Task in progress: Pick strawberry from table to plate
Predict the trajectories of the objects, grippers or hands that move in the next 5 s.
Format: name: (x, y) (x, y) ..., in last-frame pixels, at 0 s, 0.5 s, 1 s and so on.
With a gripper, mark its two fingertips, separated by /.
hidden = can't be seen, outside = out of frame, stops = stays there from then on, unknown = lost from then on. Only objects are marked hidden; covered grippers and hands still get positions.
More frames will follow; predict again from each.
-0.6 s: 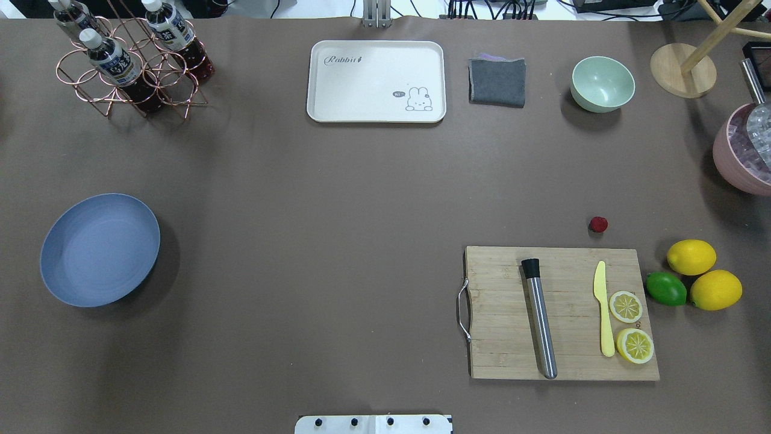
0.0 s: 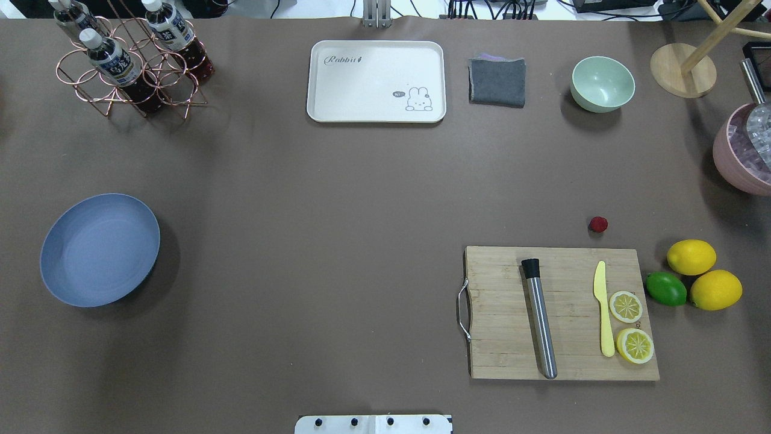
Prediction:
blue plate: (100, 250) (100, 250) (100, 250) (100, 250) (100, 250) (100, 250) (102, 250) (123, 240) (182, 211) (321, 231) (371, 258)
robot's left gripper: outside outside outside outside (11, 224)/(47, 230) (35, 231)/(67, 236) (51, 239)/(66, 241) (75, 239)/(78, 239) (154, 209)/(156, 209) (270, 234)/(273, 233) (321, 265)/(323, 265)
robot's right gripper: outside outside outside outside outside outside outside outside (764, 167)/outside (669, 177)/(711, 179) (598, 208)/(639, 210)

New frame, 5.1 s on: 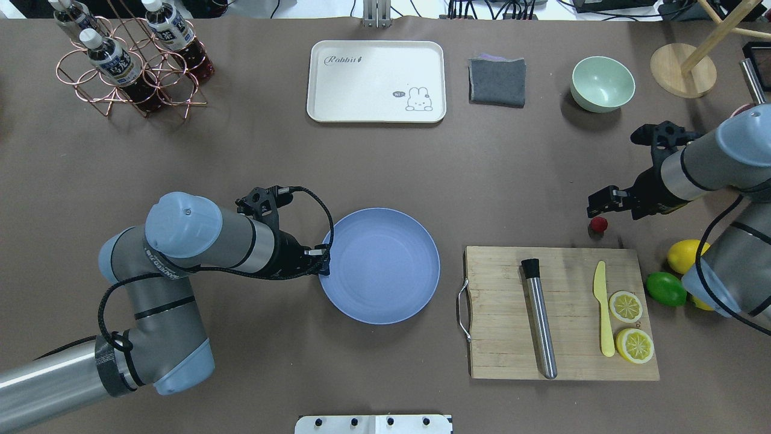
red strawberry: (598, 224) hidden hidden (495, 212) (447, 241) (405, 267) (395, 274) stops
robot's left gripper: (324, 270)/(326, 269) (331, 274)/(334, 274) (315, 271)/(343, 263) (248, 221)/(285, 212) (153, 194)/(189, 191) (129, 191)/(166, 188) (123, 189)/(159, 186) (56, 160)/(94, 161) outside outside outside
robot's right gripper: (588, 215)/(628, 216) (581, 226)/(616, 226) (581, 222)/(595, 222) (515, 206)/(530, 207) (427, 247)/(443, 250) (393, 270)/(409, 273) (389, 258)/(427, 265) (522, 184)/(568, 191) (717, 164)/(762, 159) outside outside

